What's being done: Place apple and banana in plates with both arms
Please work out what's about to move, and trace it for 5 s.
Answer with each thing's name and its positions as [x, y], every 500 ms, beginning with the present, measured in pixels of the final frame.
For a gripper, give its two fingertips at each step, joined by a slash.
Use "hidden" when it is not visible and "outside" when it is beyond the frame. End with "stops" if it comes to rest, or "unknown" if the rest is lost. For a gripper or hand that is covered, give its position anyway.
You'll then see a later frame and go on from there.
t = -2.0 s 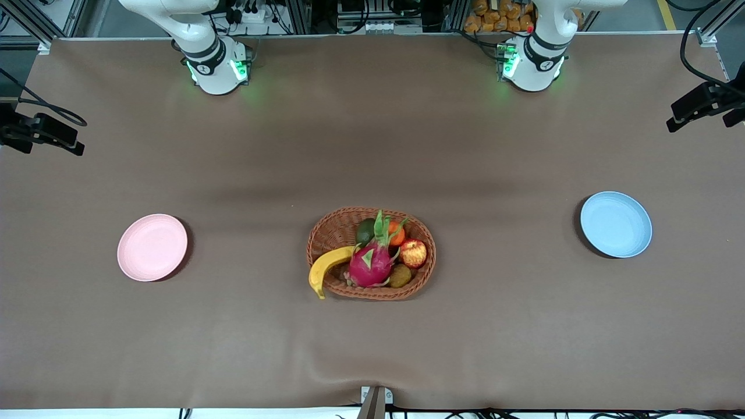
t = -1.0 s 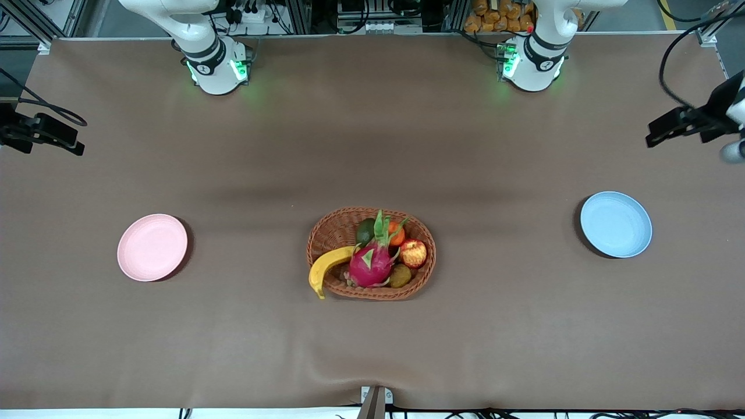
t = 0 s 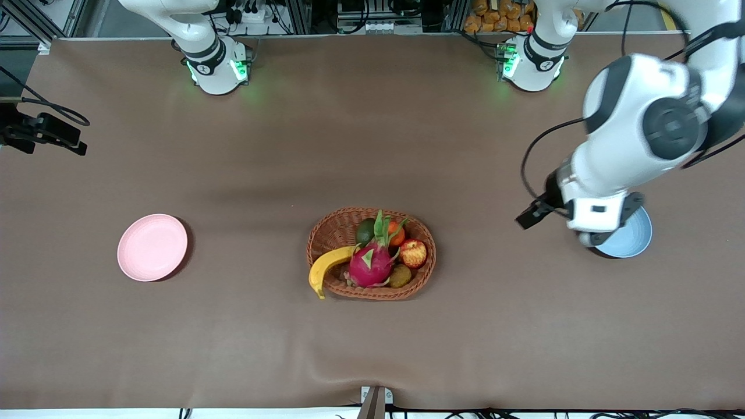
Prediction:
red-yellow apple: [413, 253] [413, 253] [413, 253] [413, 253] [413, 253] [413, 253] [413, 253] [412, 253] [411, 255] [429, 243] [464, 230]
robot's left gripper: [518, 224]/[546, 198] [480, 245]/[496, 213] [454, 257]/[461, 223] [432, 265]/[433, 232] [423, 272]/[418, 240] [418, 270]/[411, 238] [416, 271]/[410, 240] [415, 269]/[409, 241] [413, 272]/[407, 245] [426, 264]/[425, 233] [464, 251]/[469, 219]
robot's right gripper: [36, 149]/[84, 151] [36, 149]/[84, 151] [36, 149]/[84, 151] [36, 149]/[84, 151] [37, 149]/[84, 151] [37, 149]/[84, 151] [37, 149]/[85, 151] [37, 149]/[85, 151] [36, 150]/[84, 151] [36, 158]/[84, 158] [46, 172]/[95, 165]

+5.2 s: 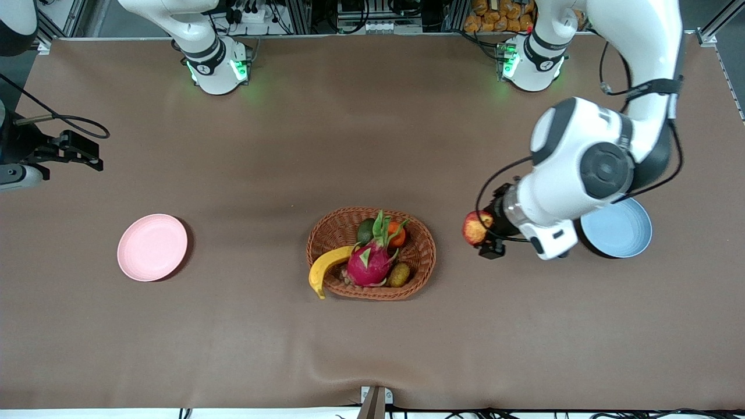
red-yellow apple: [477, 227] [505, 224] [533, 222] [561, 219] [588, 211] [609, 206] [617, 209] [621, 214] stops
robot's left gripper: [475, 249]/[482, 217] [504, 242]/[516, 212] [535, 237]/[551, 211] [553, 235]/[571, 214] [574, 224]/[598, 208] [598, 217]/[624, 204] [602, 220]/[629, 209] [607, 224]/[635, 215] [610, 233]/[643, 222] [613, 228]/[649, 214] [638, 201]/[683, 189]
robot's right gripper: [51, 175]/[100, 167] [54, 178]/[103, 173] [100, 202]/[145, 201] [167, 234]/[209, 236] [195, 243]/[236, 246] [197, 245]/[237, 248] [243, 261]/[279, 268] [280, 266]/[307, 284] [296, 269]/[321, 288] [304, 264]/[331, 281] [307, 268]/[325, 280]

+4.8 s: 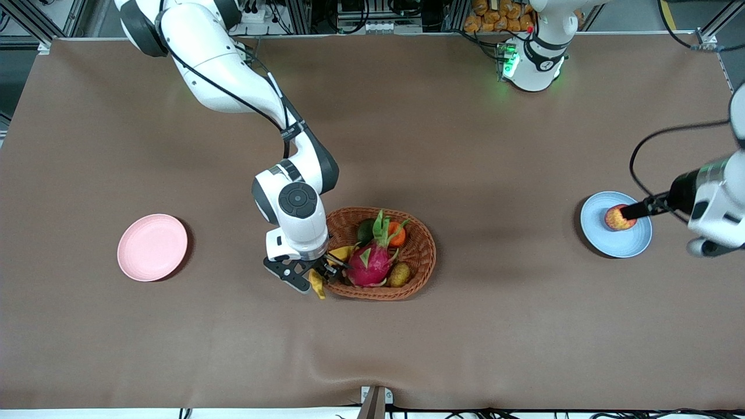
yellow banana: [328, 265] [328, 264] [327, 263] [314, 244] [267, 230] [215, 234] [163, 238] [133, 241] [137, 243] stops
robot's left gripper: [621, 218]/[662, 204] [656, 182]/[705, 169] [662, 168]/[711, 154] [672, 157]/[721, 143] [674, 161]/[723, 147] [670, 172]/[718, 159] [667, 177]/[715, 165] stops
robot's right gripper: [305, 267]/[327, 281] [308, 269]/[321, 277] [306, 267]/[318, 275] [291, 253]/[306, 259] [243, 250]/[260, 252] [166, 251]/[184, 251] [105, 252]/[123, 246] [121, 267]/[137, 261] [122, 272]/[156, 258] [110, 260]/[147, 244] [90, 229]/[130, 213]

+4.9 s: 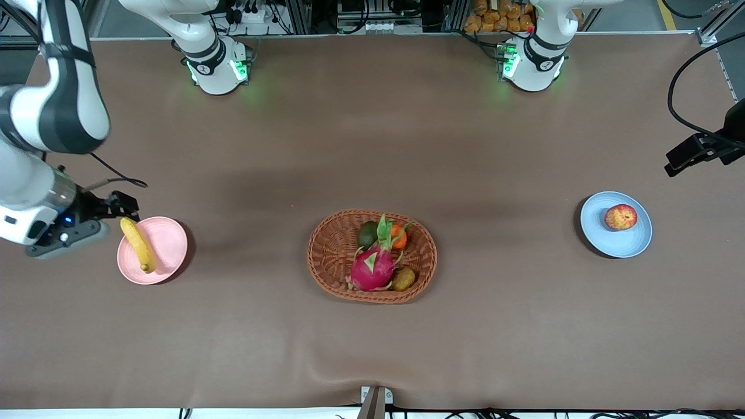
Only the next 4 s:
robot's left gripper: [667, 177]/[716, 166] [666, 177]/[715, 166] [660, 177]/[710, 166] [656, 177]/[706, 167] [654, 176]/[704, 167] [658, 176]/[708, 167] [658, 176]/[708, 167] [657, 174]/[706, 165] [637, 158]/[685, 152]
robot's right gripper: [95, 233]/[135, 218] [46, 200]/[93, 186] [32, 169]/[80, 164] [50, 153]/[92, 154] [42, 153]/[86, 155] [42, 155]/[86, 157] [42, 155]/[86, 157] [42, 161]/[86, 163] [41, 163]/[85, 166]

